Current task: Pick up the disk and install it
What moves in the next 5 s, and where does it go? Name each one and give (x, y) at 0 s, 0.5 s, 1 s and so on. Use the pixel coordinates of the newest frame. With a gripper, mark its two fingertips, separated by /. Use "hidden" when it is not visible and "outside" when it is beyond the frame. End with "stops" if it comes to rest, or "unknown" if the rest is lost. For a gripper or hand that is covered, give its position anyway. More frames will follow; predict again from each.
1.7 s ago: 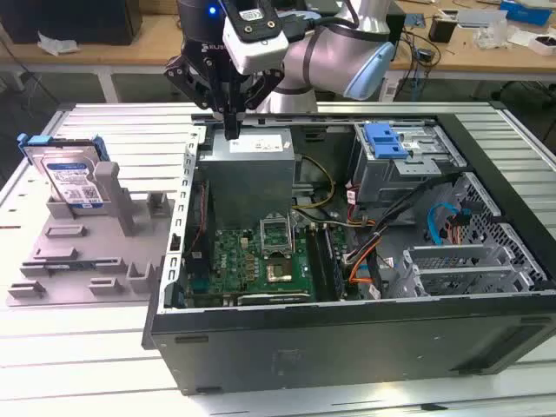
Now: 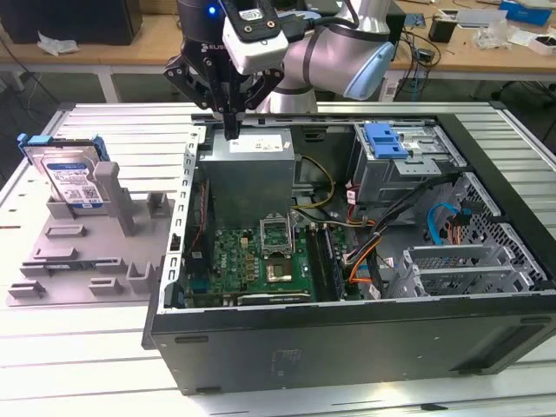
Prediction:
gripper: (230, 136)/(230, 136) (203, 135)/(202, 135) (186, 130)/(185, 130) (161, 126)/(160, 126) (137, 126)/(136, 126) (114, 125)/(114, 125) (96, 125)/(96, 125) (79, 122)/(79, 122) (64, 117)/(64, 117) (54, 113)/(53, 113) (51, 112)/(51, 112)

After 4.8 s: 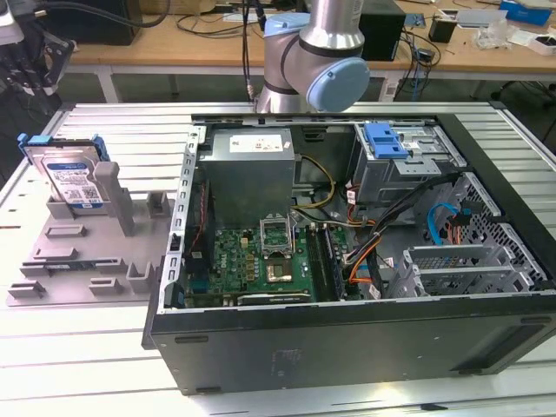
gripper: (51, 112)/(51, 112) (51, 112)/(51, 112) (51, 112)/(51, 112) (51, 112)/(51, 112) (51, 112)/(51, 112) (51, 112)/(51, 112) (51, 112)/(50, 112) (50, 112)/(50, 112) (54, 112)/(44, 113) (62, 109)/(33, 114) (61, 108)/(32, 116)

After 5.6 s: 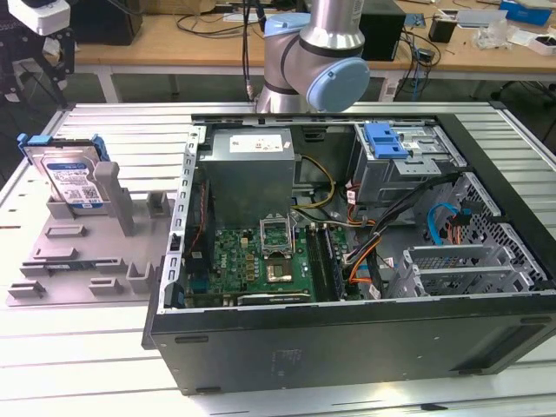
gripper: (60, 108)/(31, 117) (59, 109)/(31, 119) (57, 110)/(30, 121) (56, 111)/(30, 123) (55, 112)/(31, 125) (54, 114)/(32, 127) (53, 115)/(34, 128) (53, 115)/(34, 128) stops

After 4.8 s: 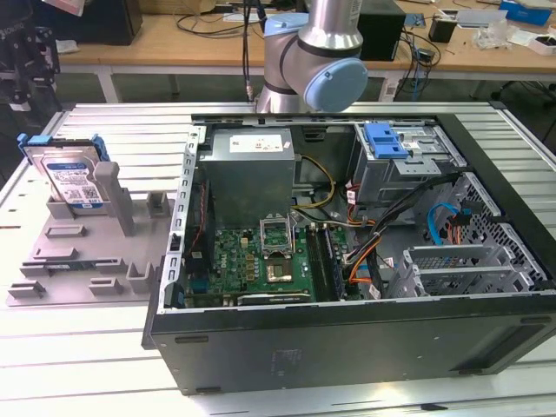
gripper: (52, 115)/(37, 129) (45, 116)/(30, 130) (44, 116)/(31, 130) (44, 117)/(32, 131) (41, 118)/(29, 133) (41, 121)/(30, 135) (41, 125)/(30, 140) (41, 128)/(31, 143) (46, 131)/(36, 146) (47, 135)/(38, 151) (49, 139)/(40, 155)

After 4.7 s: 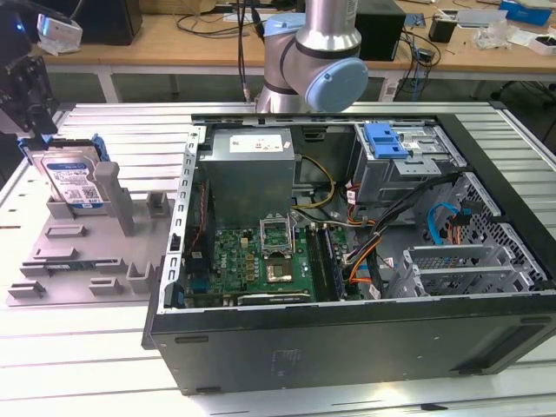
gripper: (48, 137)/(39, 153) (49, 140)/(40, 156) (48, 143)/(39, 158) (49, 144)/(40, 159) (50, 146)/(42, 162) (52, 149)/(43, 164) (53, 151)/(45, 166) stops

